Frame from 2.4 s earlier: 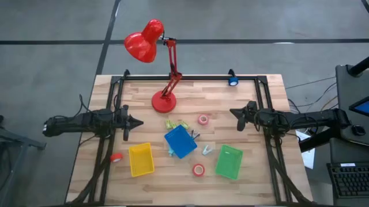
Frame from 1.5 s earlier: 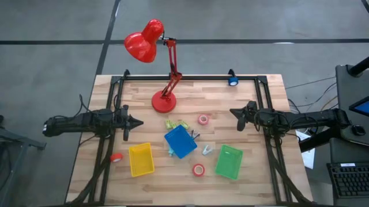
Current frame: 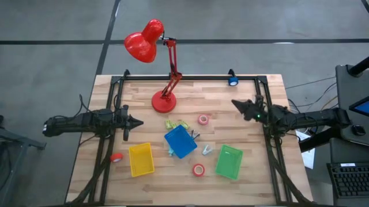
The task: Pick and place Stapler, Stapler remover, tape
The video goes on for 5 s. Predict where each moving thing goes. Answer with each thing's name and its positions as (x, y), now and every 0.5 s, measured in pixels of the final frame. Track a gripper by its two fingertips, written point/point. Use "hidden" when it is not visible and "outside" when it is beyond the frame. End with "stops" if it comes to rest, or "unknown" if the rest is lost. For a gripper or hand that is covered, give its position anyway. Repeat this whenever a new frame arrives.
pink tape roll: (203, 120) (203, 120) (203, 120) (203, 120) hidden hidden (227, 152) hidden hidden (231, 156) (231, 156)
robot's right gripper: (230, 101)/(230, 101) (212, 110)/(214, 110) (205, 115)/(210, 113) (202, 118)/(207, 114) (205, 117)/(207, 115) (208, 120)/(209, 119) (224, 136)/(224, 135) (233, 154)/(233, 153) (232, 156)/(233, 153) (223, 141)/(226, 137) (224, 107)/(232, 103)

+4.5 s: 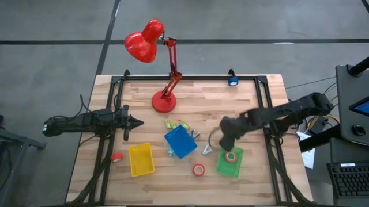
robot's right gripper: (223, 141)/(226, 137) (224, 107)/(232, 103) (225, 89)/(231, 82) (229, 86)/(233, 77) (231, 85)/(233, 76) (232, 84)/(234, 77) (233, 82)/(233, 80) (232, 82)/(234, 79) (230, 85)/(232, 83) (226, 93)/(228, 91) (231, 119)/(233, 117)

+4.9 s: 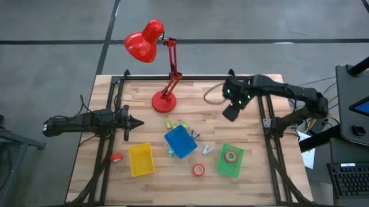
blue tape roll: hidden hidden (234, 159) (231, 164) (228, 168) stops
robot's right gripper: (230, 113)/(232, 111) (234, 139)/(236, 136) (236, 157)/(237, 154) (234, 162)/(236, 159) (230, 161)/(232, 156) (217, 159)/(218, 154) (205, 158)/(205, 152) (199, 165)/(198, 159) (198, 171)/(198, 166) (197, 168)/(197, 163) (198, 168)/(198, 163)

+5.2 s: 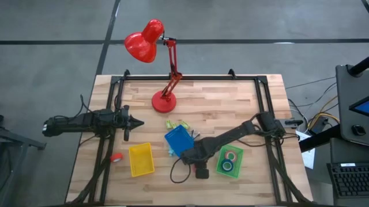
red tape roll: (199, 167) hidden hidden hidden hidden (231, 157) stops
robot's right gripper: (199, 166)/(198, 163) (203, 162)/(203, 161) (220, 150)/(220, 149) (233, 153)/(233, 152) (232, 156)/(233, 152) (219, 155)/(219, 148) (211, 155)/(210, 149) (211, 155)/(210, 150) (210, 151)/(210, 151) (208, 148)/(208, 148) (192, 143)/(192, 143)

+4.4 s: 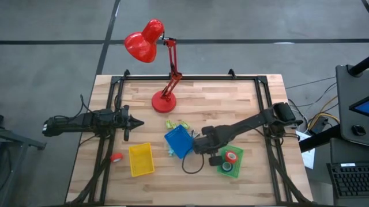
robot's right gripper: (208, 149)/(208, 149) (197, 142)/(197, 142) (185, 141)/(185, 141) (183, 138)/(183, 135) (194, 138)/(193, 133) (201, 139)/(200, 135) (198, 138)/(197, 136) (199, 136)/(198, 134) (201, 136)/(201, 135) (200, 131)/(200, 131) (184, 134)/(184, 134)

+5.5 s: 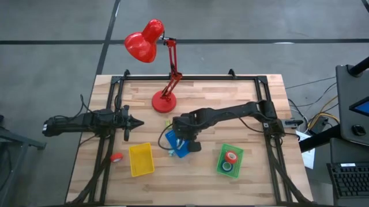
yellow basket: (141, 160) (141, 160) (141, 160) (141, 160) (141, 160) (141, 160) (141, 160) (141, 160) (137, 166) stops
robot's left gripper: (143, 123)/(144, 123) (143, 122)/(143, 122) (143, 116)/(143, 116) (134, 102)/(134, 102) (153, 129)/(154, 126) (162, 141)/(167, 140) (168, 151)/(173, 150) (166, 156)/(171, 155) (166, 154)/(170, 154) (168, 152)/(171, 151) (168, 152)/(171, 151)
robot's right gripper: (186, 137)/(186, 137) (183, 138)/(183, 136) (175, 124)/(176, 119) (187, 121)/(188, 117) (195, 116)/(195, 116) (208, 107)/(208, 107) (215, 108)/(215, 108) stops

